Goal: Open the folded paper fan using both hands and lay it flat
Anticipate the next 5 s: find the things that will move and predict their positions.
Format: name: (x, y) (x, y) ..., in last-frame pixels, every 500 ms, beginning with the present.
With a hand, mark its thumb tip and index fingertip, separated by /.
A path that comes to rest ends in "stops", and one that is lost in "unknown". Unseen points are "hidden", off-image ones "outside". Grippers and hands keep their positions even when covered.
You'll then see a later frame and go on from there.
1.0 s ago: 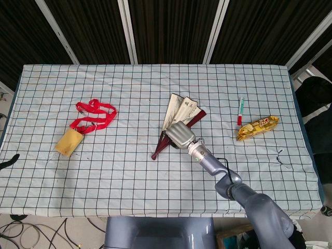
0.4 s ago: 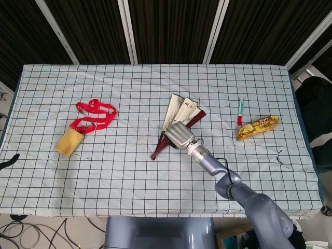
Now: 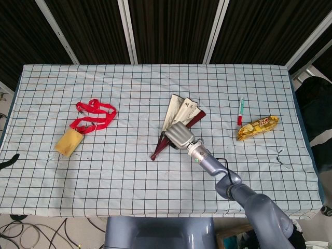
folding paper fan with dark red ribs: (179, 119) (177, 120) (170, 118) (165, 116) (156, 115) (151, 110) (149, 100) (147, 93) (146, 92) stops
left robot hand: (18, 155)/(0, 119) (19, 155)/(0, 119) (19, 155)/(0, 118) (27, 143)/(4, 106) (49, 130)/(36, 90) (63, 124)/(58, 92) (81, 115)/(79, 92) (103, 109)/(103, 90) (122, 104)/(122, 89) (132, 101)/(132, 90) (134, 97)/(134, 91)
right robot hand: (169, 142)/(163, 136) (166, 139)/(161, 133) (162, 133)/(158, 128) (158, 124)/(156, 120) (156, 117)/(154, 113) (156, 108)/(154, 103) (153, 95)/(153, 91) (150, 90)/(150, 86) stops

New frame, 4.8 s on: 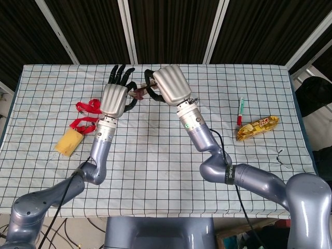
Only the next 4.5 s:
folding paper fan with dark red ribs: (144, 91) (144, 89) (149, 87) (161, 87) (171, 92) (181, 101) (188, 110) (201, 122) (205, 131) (204, 139)
left robot hand: (136, 98)/(136, 91) (130, 96)/(130, 90) (124, 93)/(124, 89) (118, 93)/(117, 89) (120, 97)/(119, 93) (122, 106)/(121, 102) (120, 117)/(119, 113) (116, 126)/(116, 123) (115, 135)/(114, 126) (105, 139)/(106, 115)
right robot hand: (147, 88)/(148, 84) (154, 90)/(154, 85) (167, 91)/(167, 87) (188, 95)/(189, 91) (203, 102)/(204, 98) (212, 109)/(213, 106) (219, 119)/(220, 115) (224, 131)/(225, 128) (227, 149)/(227, 143) (229, 169)/(220, 135)

